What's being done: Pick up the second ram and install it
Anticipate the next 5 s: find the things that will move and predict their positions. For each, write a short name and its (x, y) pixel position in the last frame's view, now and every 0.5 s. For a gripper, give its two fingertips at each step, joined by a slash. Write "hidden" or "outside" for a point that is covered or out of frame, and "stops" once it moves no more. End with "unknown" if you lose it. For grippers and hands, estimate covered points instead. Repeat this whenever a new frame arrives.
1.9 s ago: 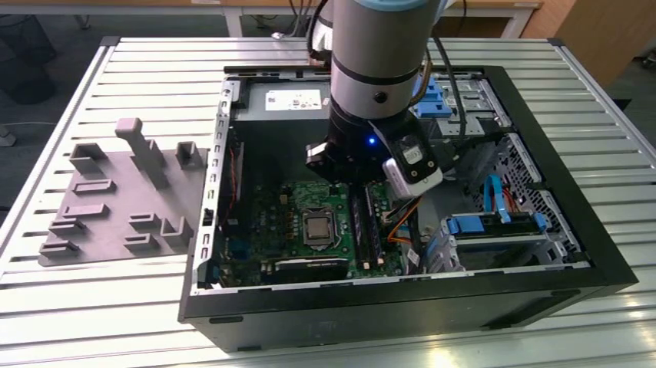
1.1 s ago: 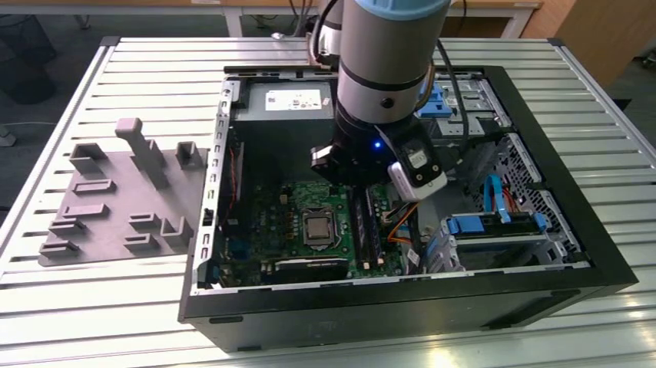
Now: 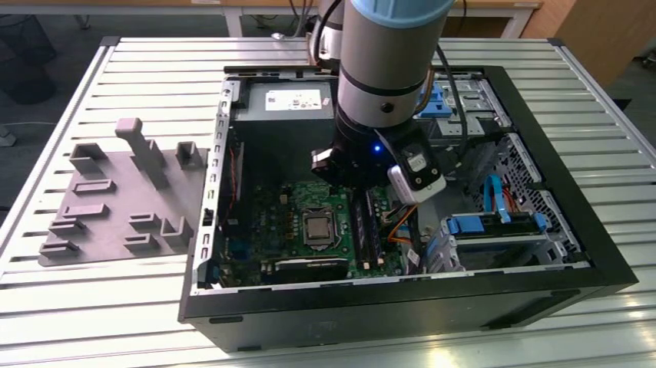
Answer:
dark RAM stick: (359, 211) (358, 213) (358, 215) (359, 216) (359, 218) (360, 219) (360, 220) stops
gripper: (362, 203)/(359, 203) (361, 205)/(359, 205) (363, 208)/(360, 208) (363, 208)/(360, 209) (363, 210)/(360, 211) (363, 211)/(360, 211) (364, 212)/(361, 212) (363, 214)/(361, 215) stops

